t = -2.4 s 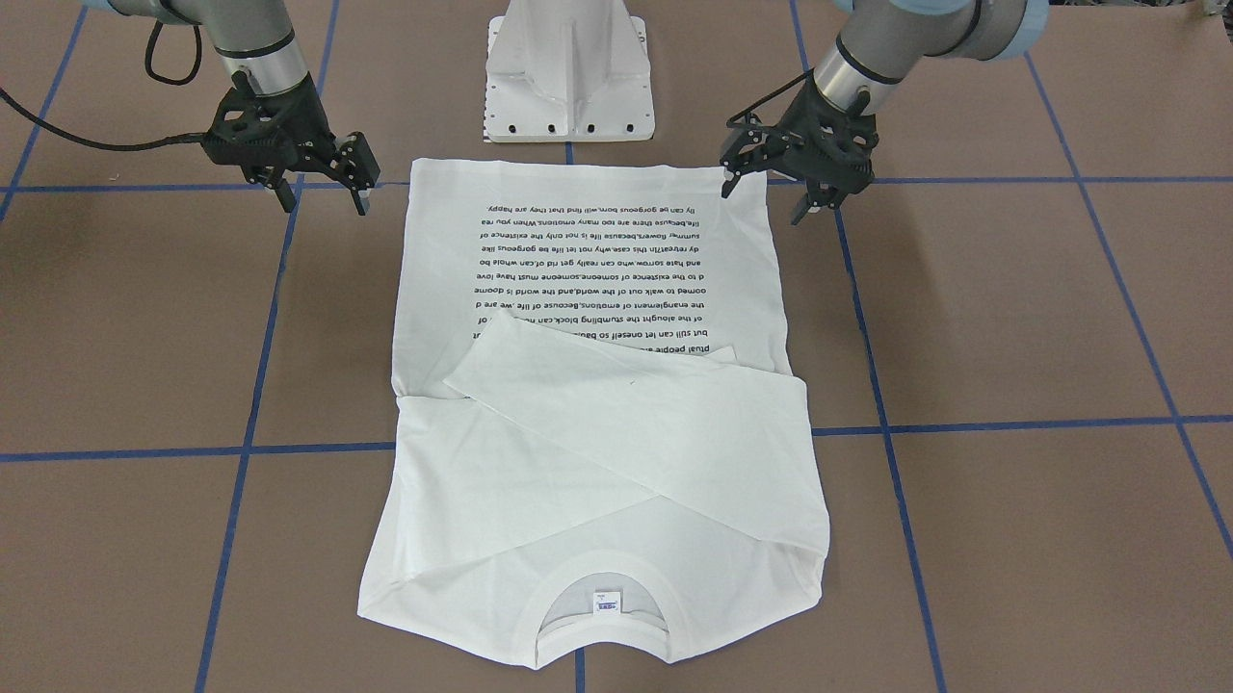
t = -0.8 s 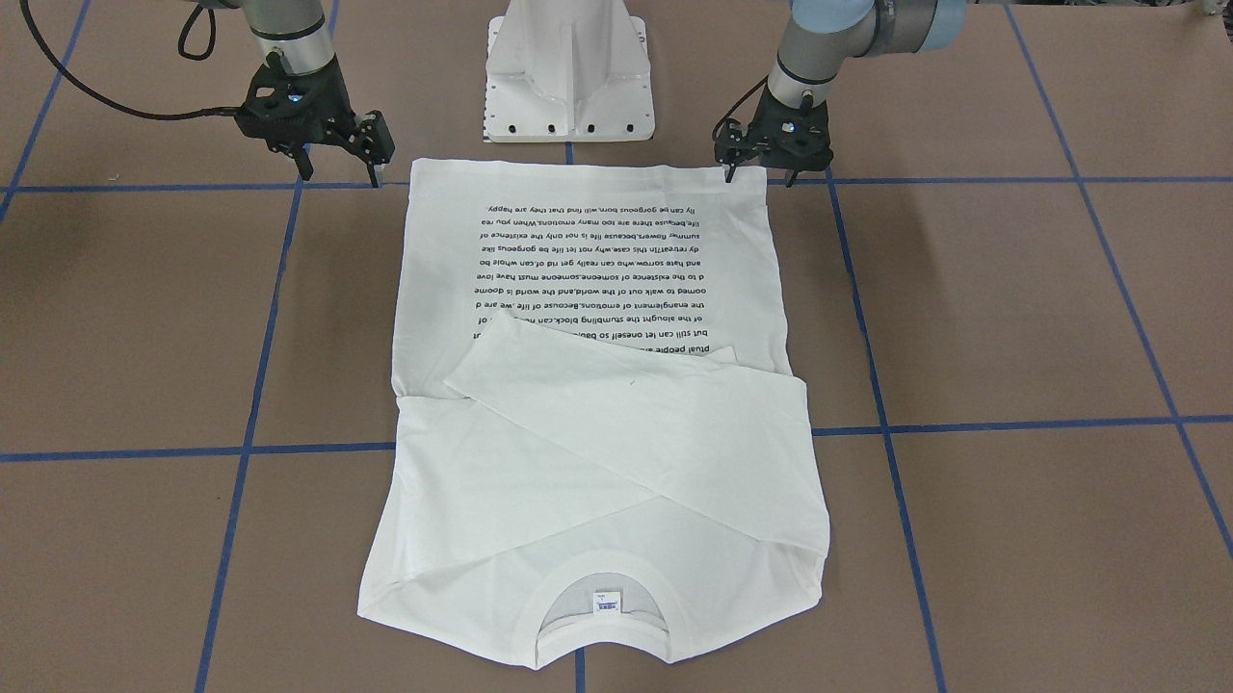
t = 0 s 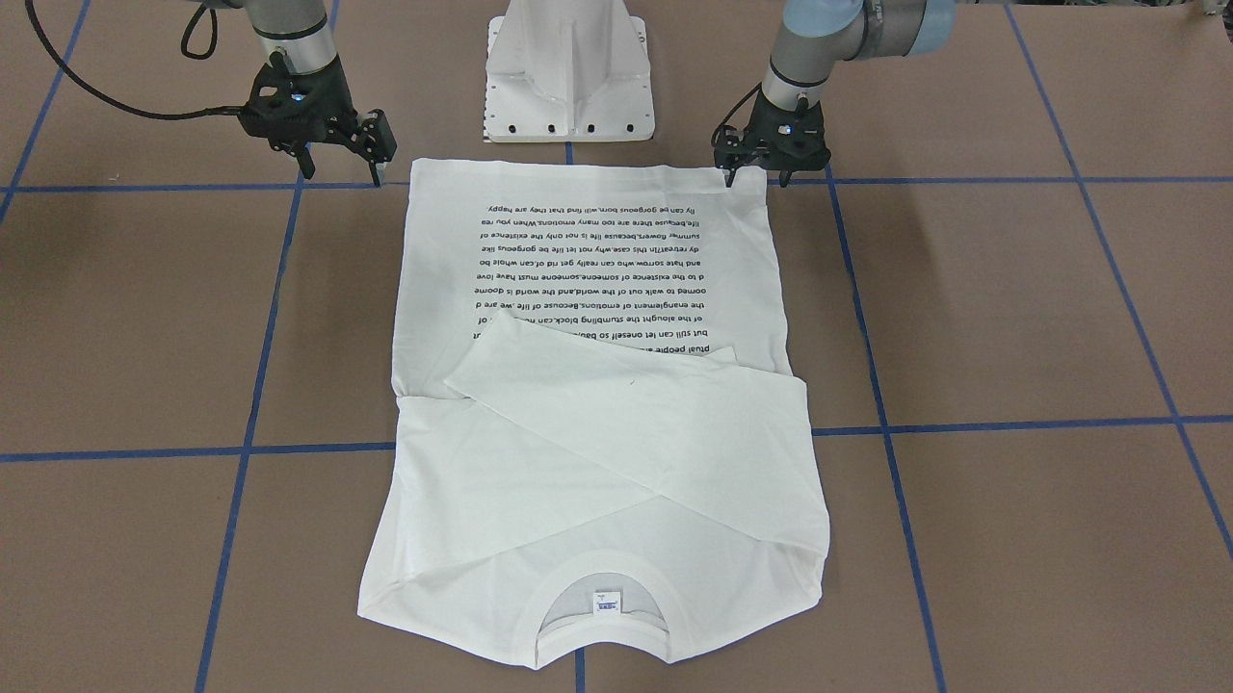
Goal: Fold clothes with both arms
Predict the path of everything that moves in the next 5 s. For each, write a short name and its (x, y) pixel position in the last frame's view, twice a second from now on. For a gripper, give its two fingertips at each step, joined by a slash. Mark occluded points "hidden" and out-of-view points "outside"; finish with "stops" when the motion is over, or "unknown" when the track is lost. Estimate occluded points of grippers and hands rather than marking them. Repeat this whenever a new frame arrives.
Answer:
robot's left gripper: (779, 187)/(729, 186) (775, 187)/(730, 187) (766, 182)/(732, 181) (749, 177)/(739, 176) (740, 171)/(738, 171) (724, 154)/(722, 154) (719, 151)/(717, 151) (717, 149)/(715, 149) stops
robot's right gripper: (378, 184)/(314, 177) (378, 184)/(314, 177) (377, 184)/(313, 177) (376, 184)/(313, 177) (381, 182)/(318, 175) (408, 173)/(350, 167) (435, 178)/(386, 173) (439, 178)/(395, 174) (436, 177)/(397, 173) stops

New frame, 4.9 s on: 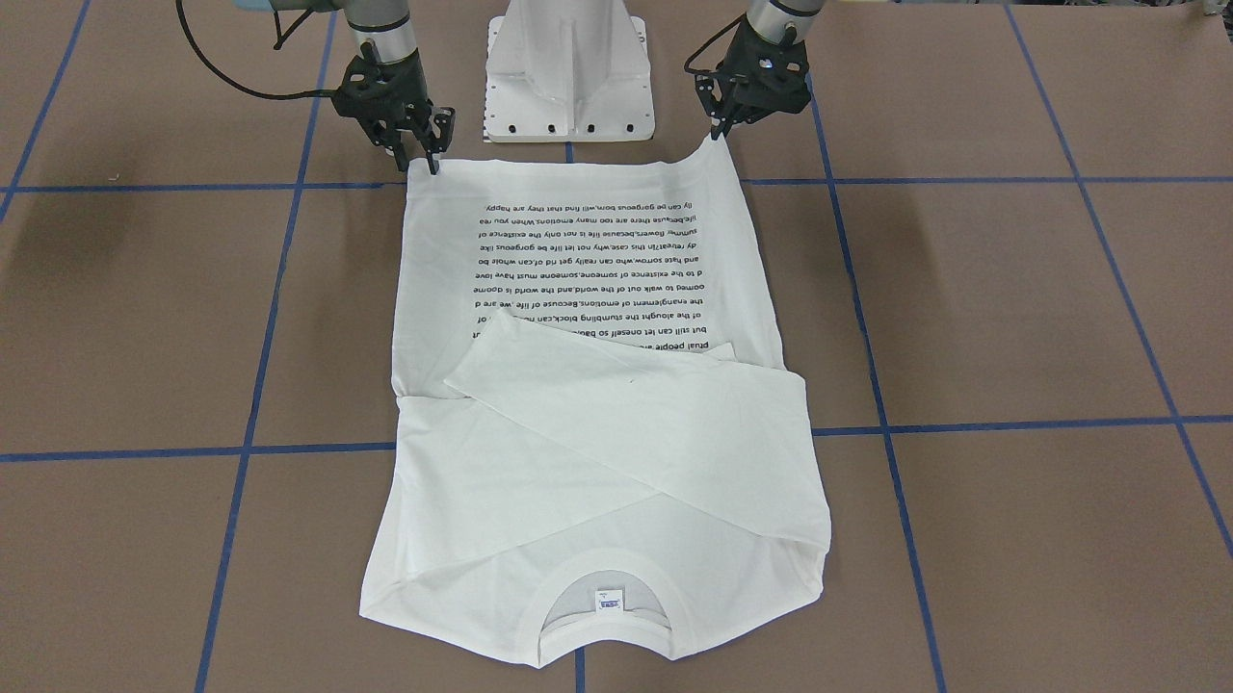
white printed long-sleeve shirt: (597, 410) (592, 386) (587, 361) (582, 337) (580, 320) (585, 349) (591, 387) (594, 415) stops
robot's left gripper: (717, 141)/(715, 141) (717, 140)/(715, 140) (713, 133)/(711, 132) (707, 71)/(704, 71) (702, 58)/(699, 57) (731, 200)/(728, 200) (787, 284)/(784, 284) (792, 404)/(789, 403) (806, 458)/(803, 458) stops
robot's right gripper: (435, 173)/(404, 170) (422, 171)/(420, 171) (418, 148)/(416, 147) (399, 67)/(396, 66) (381, 67)/(378, 66) (351, 190)/(348, 190) (336, 263)/(332, 262) (366, 381)/(363, 381) (365, 451)/(362, 450) (362, 466)/(359, 465) (372, 467)/(369, 466)

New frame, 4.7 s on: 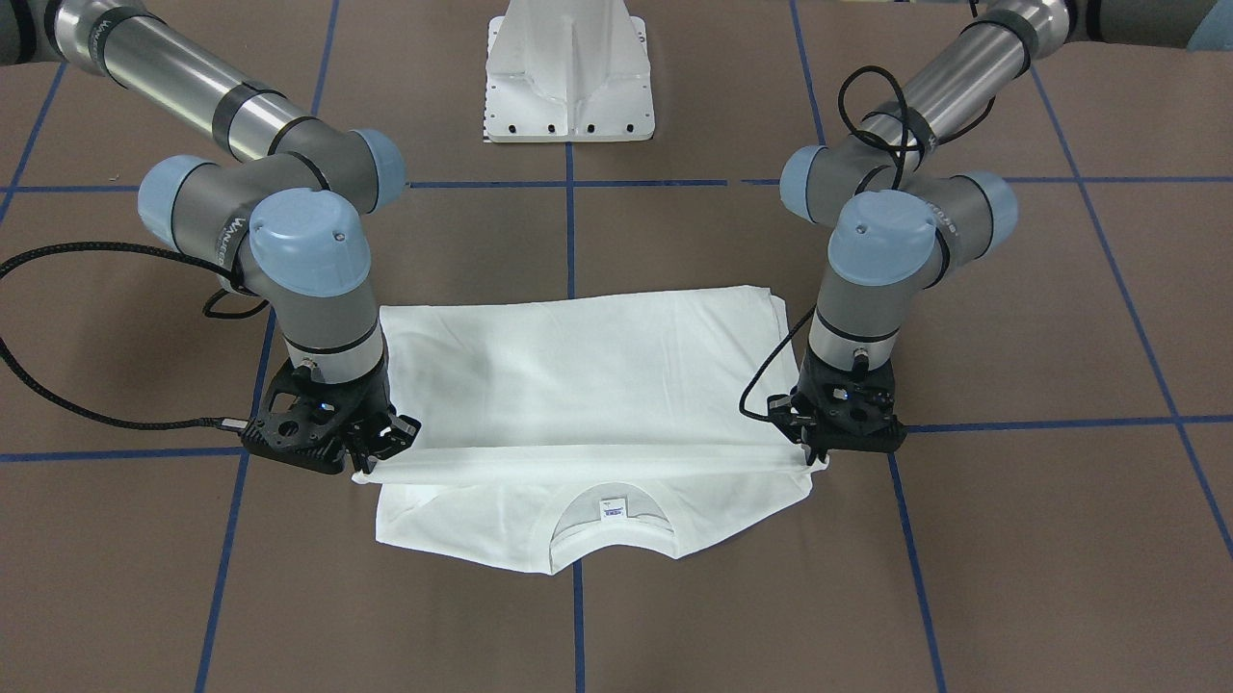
white printed long-sleeve shirt: (588, 420) (588, 421) (588, 421) (588, 422) (588, 422) (588, 422) (588, 422) (629, 441) (676, 463) (724, 486) (735, 504)
robot's left gripper: (817, 462)/(814, 462) (808, 459)/(805, 459) (823, 445)/(783, 435) (848, 378)/(779, 353) (797, 313)/(736, 290) (789, 314)/(730, 293) (764, 311)/(746, 305) (763, 309)/(762, 309) (873, 385)/(871, 384) (954, 529)/(952, 528) (956, 627)/(952, 626)
robot's right gripper: (368, 467)/(365, 466) (374, 467)/(372, 466) (394, 471)/(359, 464) (378, 477)/(296, 465) (373, 477)/(290, 466) (375, 476)/(292, 466) (376, 475)/(292, 465) (376, 475)/(293, 465) (376, 475)/(293, 464) (379, 474)/(296, 463) (389, 470)/(305, 460)

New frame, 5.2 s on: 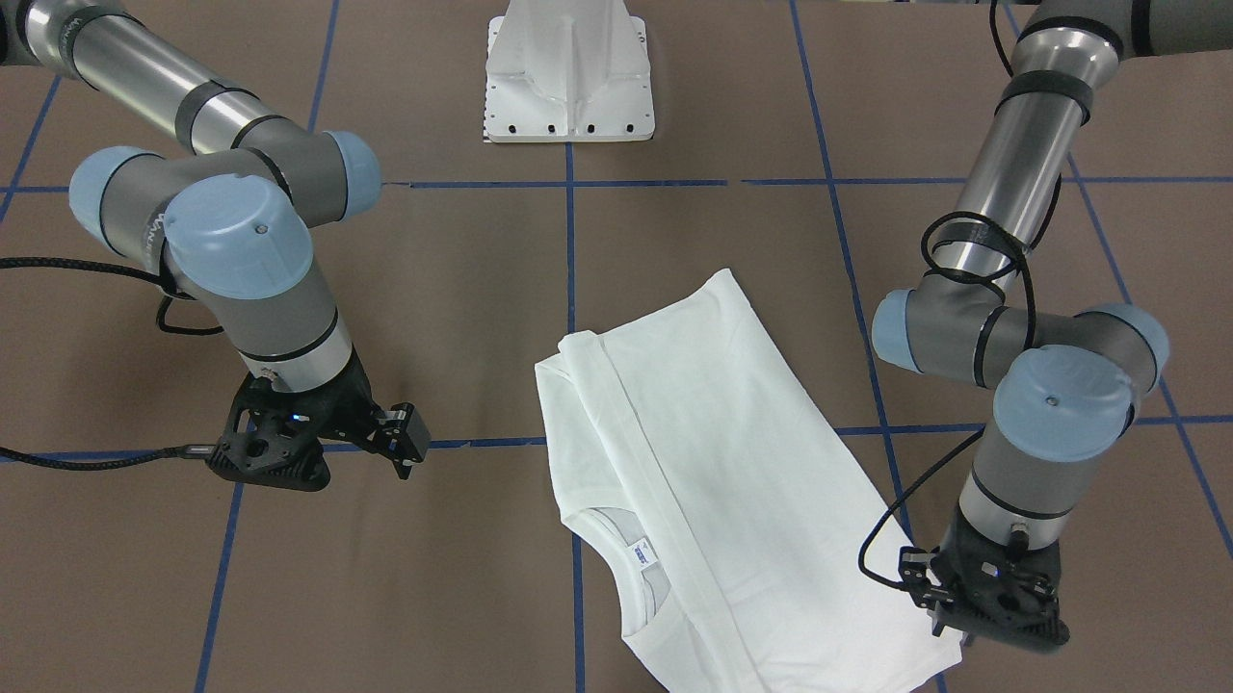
white printed long-sleeve shirt: (736, 510) (736, 510) (736, 510) (736, 510) (737, 509) (739, 507) (711, 499) (643, 481) (585, 465) (569, 460) (554, 454)
robot's left gripper: (964, 636)/(943, 629) (1000, 623)/(920, 596) (1010, 615)/(919, 584) (1013, 608)/(923, 577) (1012, 606)/(923, 575) (1011, 605)/(922, 574) (1013, 603)/(924, 572) (1007, 599)/(919, 567) (1005, 598)/(917, 566) (994, 587)/(908, 554) (978, 562)/(898, 527)
robot's right gripper: (405, 472)/(322, 462) (529, 521)/(452, 504) (603, 521)/(531, 506) (611, 515)/(549, 504) (608, 514)/(549, 504) (602, 513)/(567, 508) (599, 501)/(597, 501) (524, 439)/(522, 439) (427, 376)/(425, 375) (437, 355)/(407, 351) (514, 333)/(445, 320)

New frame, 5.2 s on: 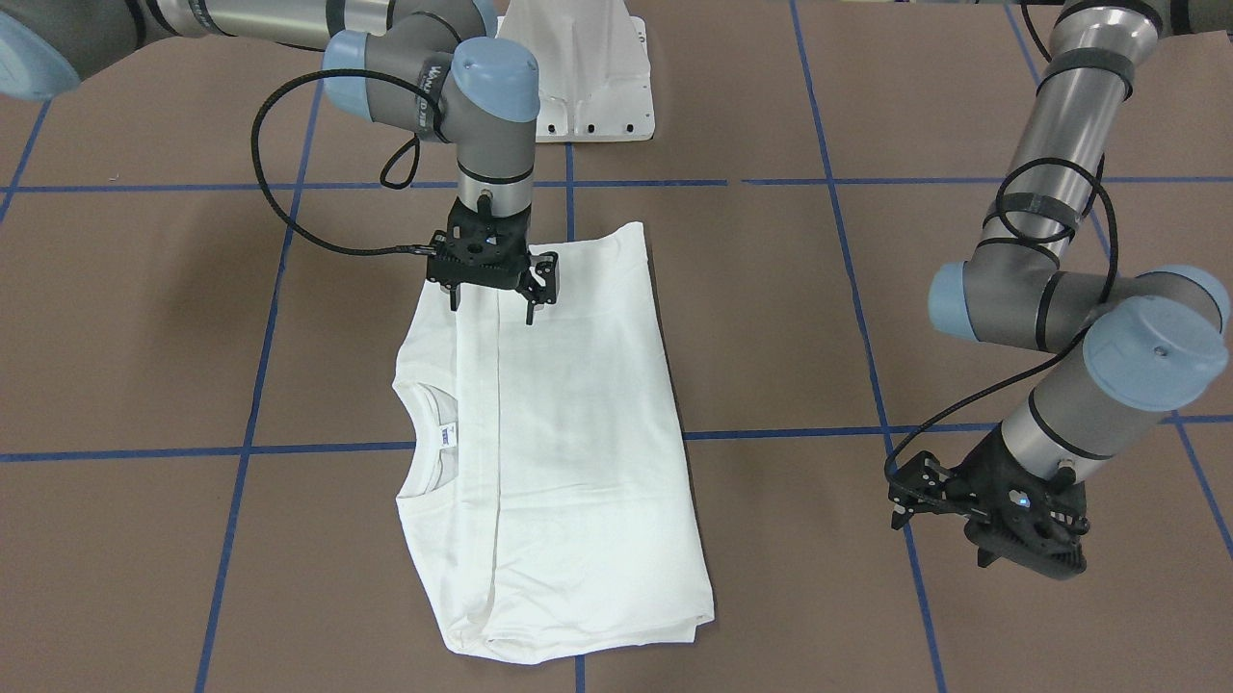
robot's left gripper: (978, 559)/(899, 524) (983, 554)/(905, 520) (984, 552)/(906, 519) (984, 552)/(906, 518) (984, 553)/(906, 519) (983, 552)/(905, 518) (984, 547)/(906, 512) (970, 534)/(892, 500) (899, 459)/(826, 428) (759, 313)/(699, 288) (703, 271)/(645, 257)
robot's right gripper: (527, 321)/(459, 308) (528, 317)/(463, 306) (510, 317)/(445, 308) (499, 316)/(435, 307) (488, 314)/(424, 305) (429, 288)/(363, 280) (359, 276)/(290, 267) (365, 306)/(290, 303) (347, 314)/(278, 317) (329, 310)/(264, 310) (328, 310)/(263, 310)

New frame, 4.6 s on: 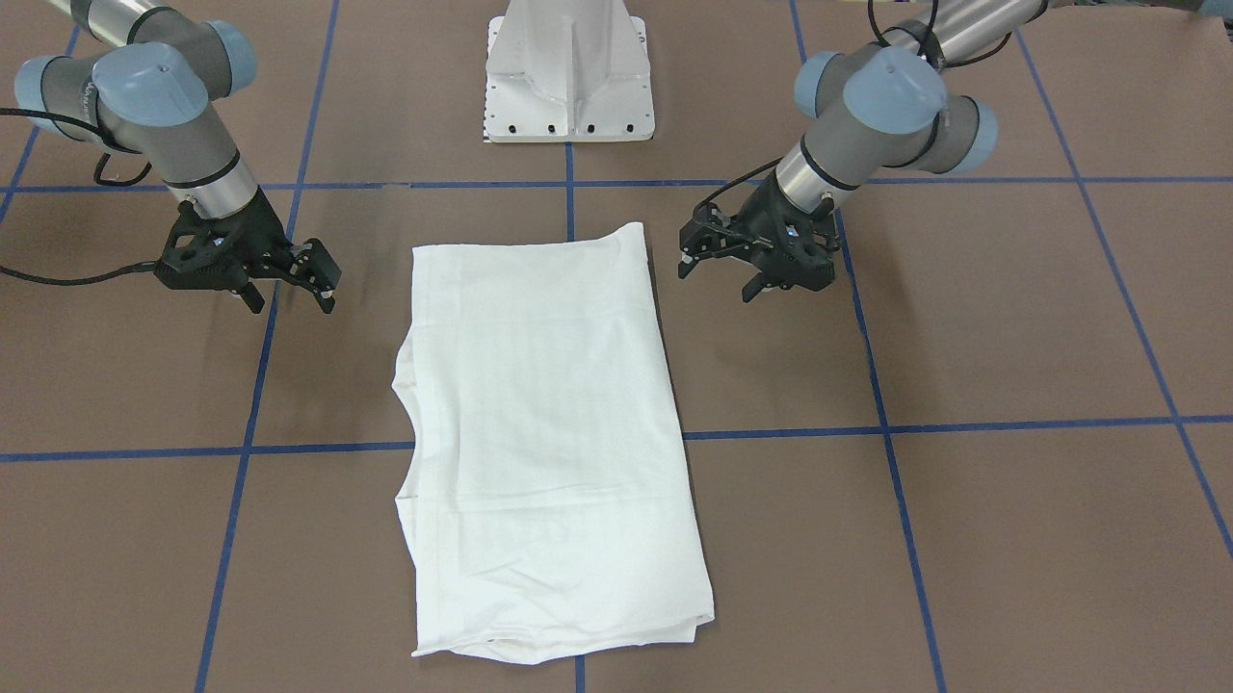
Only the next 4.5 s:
robot's left gripper: (741, 299)/(682, 277) (696, 264)/(639, 251) (669, 246)/(622, 235) (652, 245)/(621, 238) (644, 243)/(618, 237) (640, 243)/(622, 239) (629, 240)/(628, 240) stops
robot's right gripper: (329, 310)/(263, 310) (329, 310)/(263, 310) (329, 310)/(264, 310) (328, 310)/(263, 310) (328, 310)/(263, 310) (329, 310)/(264, 310) (362, 302)/(301, 288) (449, 268)/(402, 235) (479, 278)/(440, 241) (475, 286)/(443, 246)

